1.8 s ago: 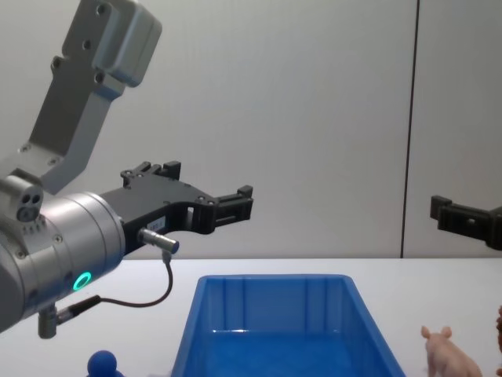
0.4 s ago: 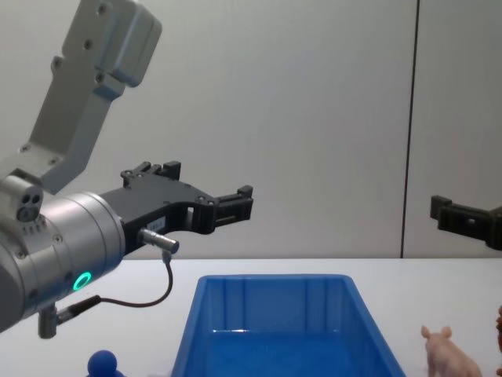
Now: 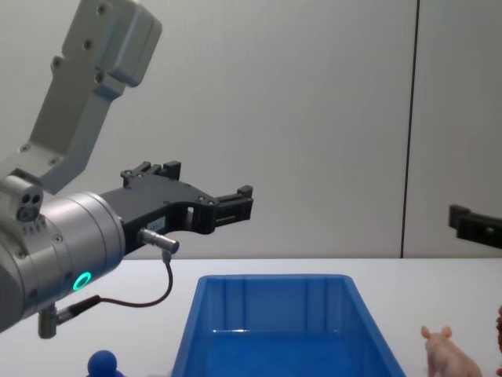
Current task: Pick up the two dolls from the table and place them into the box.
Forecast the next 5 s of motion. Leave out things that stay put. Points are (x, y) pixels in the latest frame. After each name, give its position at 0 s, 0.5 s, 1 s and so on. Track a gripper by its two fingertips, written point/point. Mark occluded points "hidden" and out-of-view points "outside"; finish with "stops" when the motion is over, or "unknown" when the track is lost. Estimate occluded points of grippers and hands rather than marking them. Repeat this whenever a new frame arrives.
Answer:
brown toy lion: (500, 344) (500, 344) (500, 344) (500, 344) (500, 339) (499, 328) (456, 280) (414, 232) (351, 307) (311, 370) (312, 370)
right gripper: (455, 216)/(500, 212) (479, 266)/(500, 256) (492, 314)/(500, 301) (493, 353)/(500, 338) (497, 363)/(500, 351) (500, 353)/(500, 346) (455, 304)/(465, 299) (408, 256)/(427, 251) (336, 243)/(372, 238) (294, 241)/(347, 235) (326, 250)/(390, 241)

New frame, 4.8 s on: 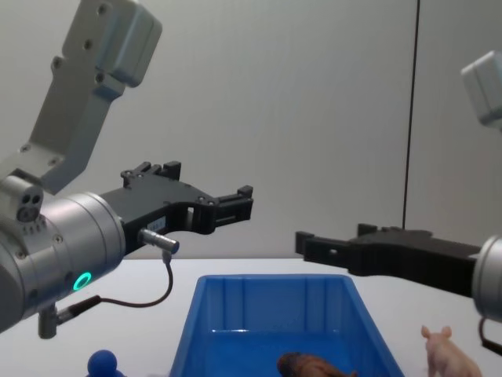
brown toy lion: (312, 370) (312, 370) (312, 370) (312, 370) (312, 370) (312, 370) (312, 370) (312, 370) (283, 373) (264, 375) (263, 375)
pink toy pig: (450, 359) (450, 359) (450, 359) (450, 359) (450, 359) (450, 356) (438, 317) (391, 256) (342, 309) (325, 361) (324, 361)
right gripper: (301, 242)/(364, 234) (362, 262)/(429, 252) (412, 285)/(482, 274) (420, 322)/(482, 311) (427, 359)/(482, 348) (436, 372)/(470, 363) (427, 331)/(450, 324) (380, 269)/(403, 263) (323, 239)/(363, 232) (321, 236)/(379, 228) (358, 236)/(427, 229)

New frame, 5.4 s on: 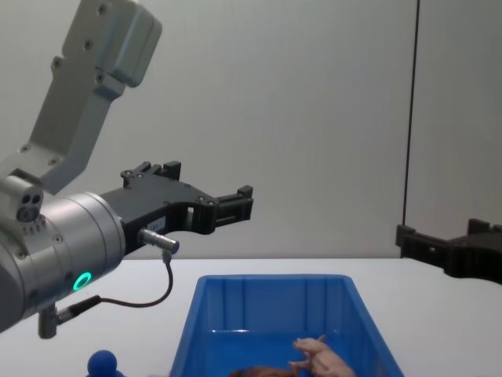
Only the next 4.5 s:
blue toy figure: (104, 373) (104, 373) (104, 373) (104, 373) (104, 373) (100, 373) (101, 355) (132, 296) (199, 244) (249, 238)
left gripper: (174, 167)/(246, 192) (162, 179)/(234, 203) (127, 222)/(200, 242) (92, 280)/(166, 295) (71, 327)/(144, 340) (77, 354)/(120, 362) (84, 339)/(114, 345) (117, 277)/(143, 283) (185, 214)/(212, 221) (235, 190)/(267, 200)
right gripper: (402, 236)/(475, 229) (421, 235)/(495, 229) (427, 235)/(500, 229) stops

